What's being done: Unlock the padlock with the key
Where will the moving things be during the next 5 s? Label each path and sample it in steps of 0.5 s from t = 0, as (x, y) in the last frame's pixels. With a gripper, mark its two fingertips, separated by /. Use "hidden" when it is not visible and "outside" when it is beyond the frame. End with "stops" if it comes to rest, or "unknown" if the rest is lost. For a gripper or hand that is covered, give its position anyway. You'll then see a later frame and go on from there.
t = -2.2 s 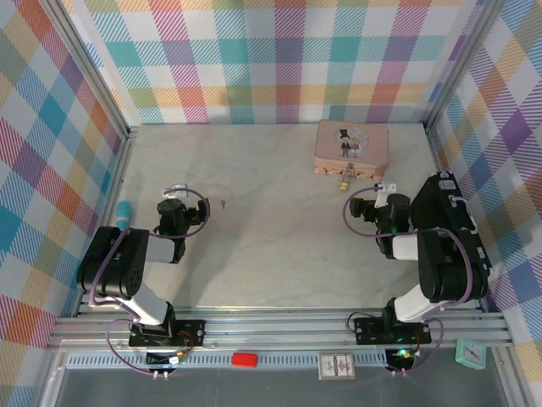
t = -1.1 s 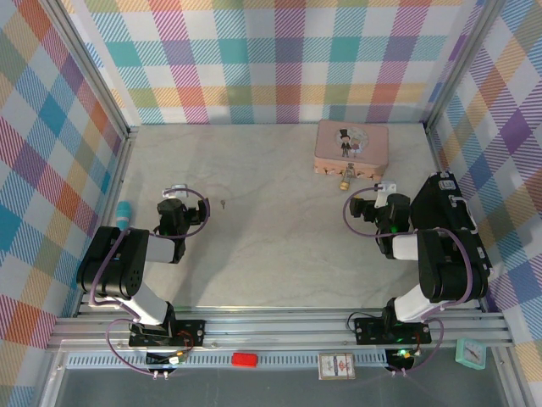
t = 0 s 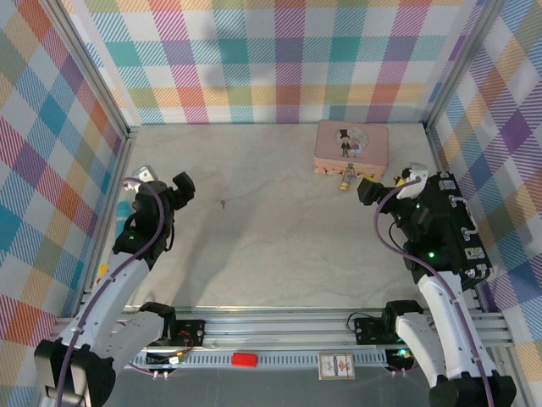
robot's left gripper: (152, 193)/(180, 177) (168, 221)/(195, 206) (203, 227)/(229, 219) (219, 201)/(237, 199) (218, 202)/(232, 199) (221, 202)/(228, 201) (224, 199)/(225, 199) (225, 205)/(225, 205) (253, 205)/(253, 206) (272, 211)/(272, 211) (281, 219)/(281, 219)
robot's right gripper: (365, 176)/(394, 177) (362, 191)/(387, 199) (340, 205)/(364, 209) (336, 203)/(359, 206) (337, 202)/(360, 204) (336, 203)/(360, 205) (336, 203)/(359, 205) (335, 203)/(359, 206) (332, 203)/(354, 207) (318, 206)/(335, 219) (309, 210)/(320, 228)

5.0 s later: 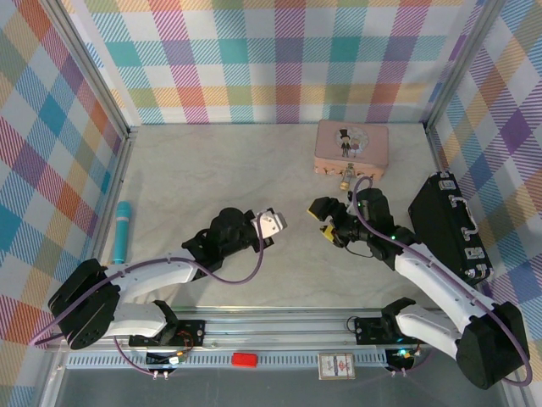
small metal key: hidden hidden hidden (280, 228) (280, 228) (279, 228) (278, 228) (277, 222) (278, 203) (278, 209) (273, 207)
robot's left gripper: (281, 219)/(281, 219) (275, 225)/(275, 225) (276, 228)/(276, 228) (277, 230)/(278, 230) (278, 231)/(278, 231) (277, 231)/(278, 231) (277, 231)/(277, 231) (274, 225)/(277, 231) (249, 196)/(259, 203) (256, 198)/(262, 201) (266, 202)/(268, 204)
robot's right gripper: (308, 210)/(320, 228) (301, 218)/(312, 236) (288, 219)/(298, 236) (282, 222)/(288, 233) (279, 223)/(283, 229) (278, 225)/(280, 230) (279, 228)/(279, 229) (280, 218)/(280, 218) (283, 207)/(283, 207) (281, 208)/(281, 208) (276, 209)/(276, 209)

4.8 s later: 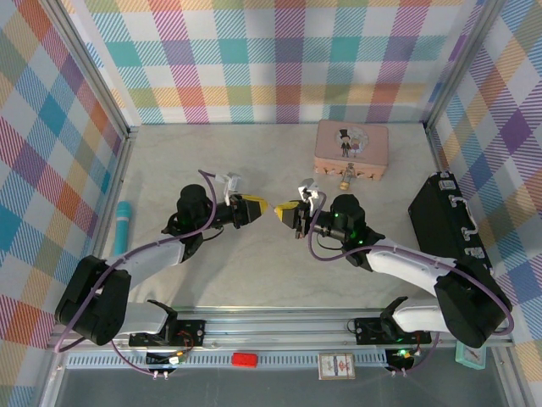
small metal key: (273, 207) (273, 207) (270, 206) (268, 204) (263, 205) (258, 209) (257, 208) (257, 207) (257, 203) (257, 201) (259, 208)
robot's left gripper: (263, 201)/(266, 203) (267, 202)/(269, 204) (262, 190)/(267, 189) (254, 206)/(260, 201) (254, 205)/(260, 200) (255, 205)/(260, 201) (256, 204)/(259, 202) (257, 203)/(258, 202) (258, 202)/(258, 202) (250, 189)/(250, 189) (256, 201)/(256, 202)
robot's right gripper: (277, 209)/(277, 208) (275, 210)/(275, 210) (280, 201)/(281, 201) (269, 206)/(270, 205) (267, 208)/(267, 207) (261, 211)/(261, 210) (261, 209)/(262, 209) (260, 209)/(261, 208) (258, 212)/(262, 207) (262, 215)/(277, 205) (271, 215)/(281, 215)

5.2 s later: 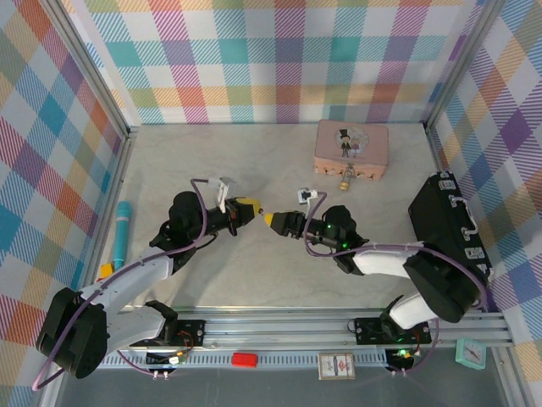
robot's right gripper: (267, 216)/(273, 215) (265, 214)/(269, 211) (266, 212)/(267, 209) (264, 208)/(264, 205) (263, 206)/(263, 204) (268, 206)/(270, 202) (264, 210)/(266, 207) stops

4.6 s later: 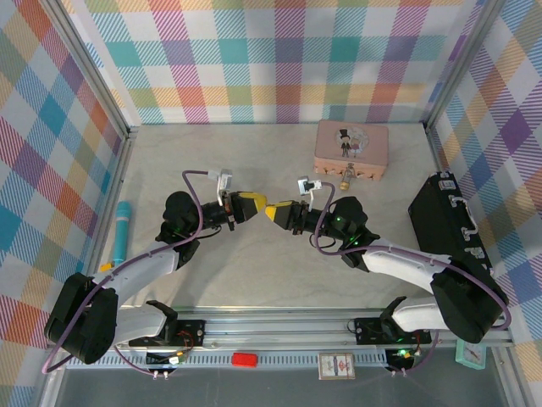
small metal key: (266, 205) (266, 205) (266, 205) (266, 205) (266, 205) (266, 205) (275, 206) (297, 207) (319, 209) (343, 212) (368, 216)
robot's left gripper: (265, 198)/(265, 198) (265, 198)/(265, 198) (265, 198)/(265, 198) (265, 198)/(265, 198) (265, 198)/(265, 198) (265, 198)/(265, 198) (265, 198)/(265, 198) (259, 193)/(262, 196) (245, 191)/(254, 191) (283, 200)/(295, 200) (324, 195)/(337, 197)
robot's right gripper: (266, 210)/(268, 208) (267, 209)/(269, 206) (269, 206)/(272, 204) (267, 209)/(270, 207) (266, 208)/(268, 206) (266, 208)/(267, 207) (267, 207)/(267, 207) (275, 205)/(275, 205) (308, 215)/(308, 215) (364, 212)/(365, 212) (380, 220)/(381, 219)

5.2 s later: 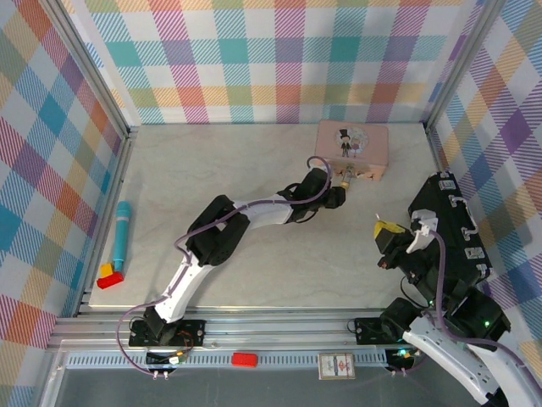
small metal key: (378, 218) (377, 221) (371, 222) (358, 220) (342, 218) (320, 218) (299, 226) (284, 235) (279, 237) (277, 237) (275, 234)
pink tin box with cartoon figures: (351, 150) (351, 150) (351, 150) (327, 155) (296, 162) (265, 172) (255, 180) stops
robot's left gripper: (329, 193)/(342, 194) (337, 184)/(350, 184) (340, 182)/(349, 182) (338, 187)/(341, 187) (301, 195)/(303, 195) (265, 208)/(268, 207) (261, 218)/(264, 217) (265, 218)/(267, 217) stops
robot's right gripper: (378, 223)/(378, 223) (377, 228)/(378, 227) (372, 228)/(372, 228) (365, 228)/(366, 228) (350, 225)/(351, 225) (321, 224)/(322, 224) (299, 232)/(300, 232) (286, 239)/(287, 239) (281, 241)/(281, 241) (277, 238)/(278, 238) (276, 237)/(276, 237)

